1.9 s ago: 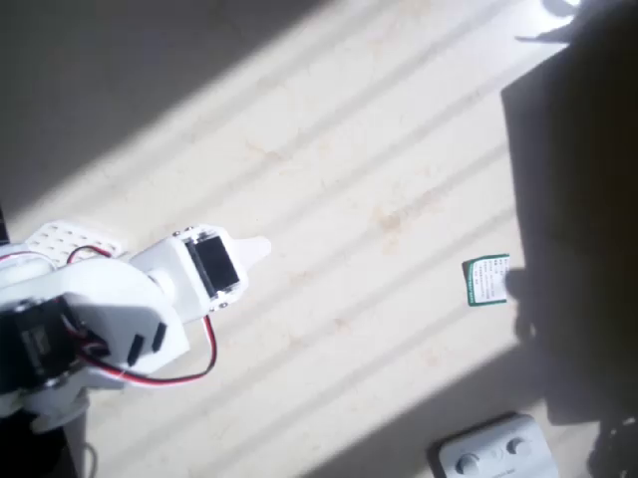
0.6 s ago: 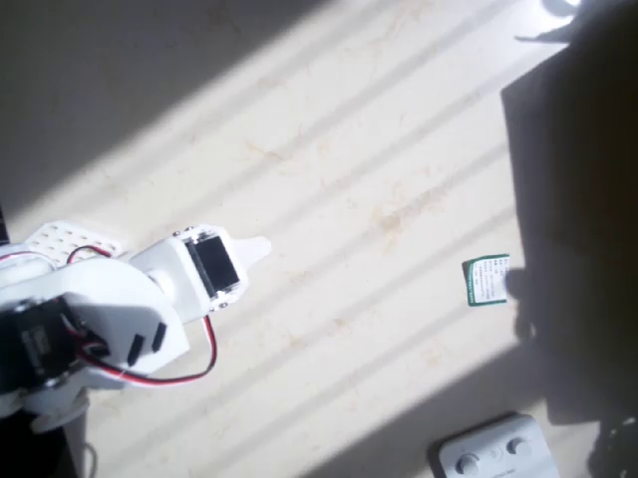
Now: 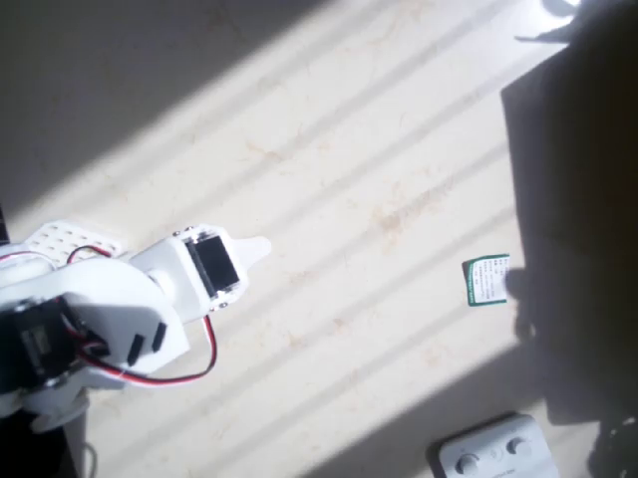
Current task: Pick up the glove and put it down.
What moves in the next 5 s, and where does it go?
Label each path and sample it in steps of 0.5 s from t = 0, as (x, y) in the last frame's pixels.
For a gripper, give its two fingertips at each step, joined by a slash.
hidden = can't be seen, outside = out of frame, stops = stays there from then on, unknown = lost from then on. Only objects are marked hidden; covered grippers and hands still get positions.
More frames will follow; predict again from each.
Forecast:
gripper: (259, 249)/(259, 249) (260, 249)/(261, 249) (292, 248)/(292, 248) (428, 162)/(429, 162) outside outside outside outside outside outside outside

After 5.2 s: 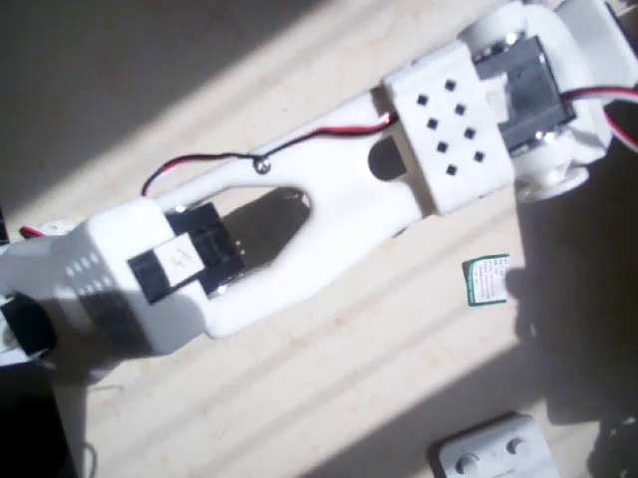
white work glove: hidden (586, 265) (569, 313) (543, 336) stops
gripper: (570, 72)/(574, 69) (575, 277)/(580, 276) (557, 361)/(562, 362) (510, 367)/(514, 367) (508, 370)/(551, 372) (566, 316)/(627, 309) (488, 166)/(533, 143) (476, 167)/(514, 148) (476, 167)/(476, 167) (477, 167)/(477, 166) (538, 152)/(539, 152)

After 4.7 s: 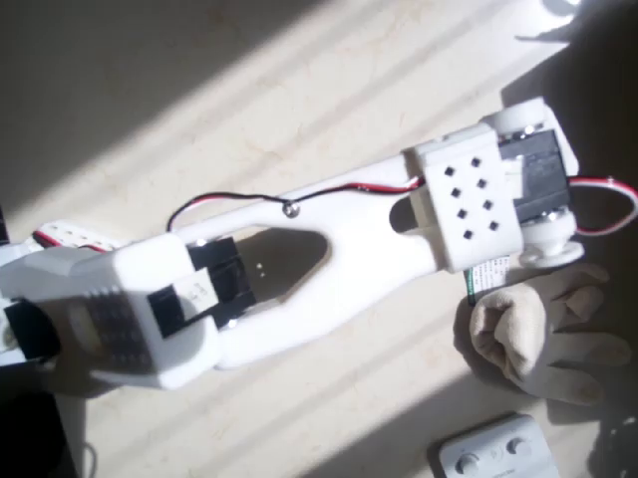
gripper: (483, 165)/(484, 164) (533, 159)/(533, 159) (391, 208)/(391, 208) (332, 227)/(332, 226) (330, 227)/(330, 227) (303, 230)/(303, 230) (261, 241)/(262, 241) (256, 243)/(256, 243) stops

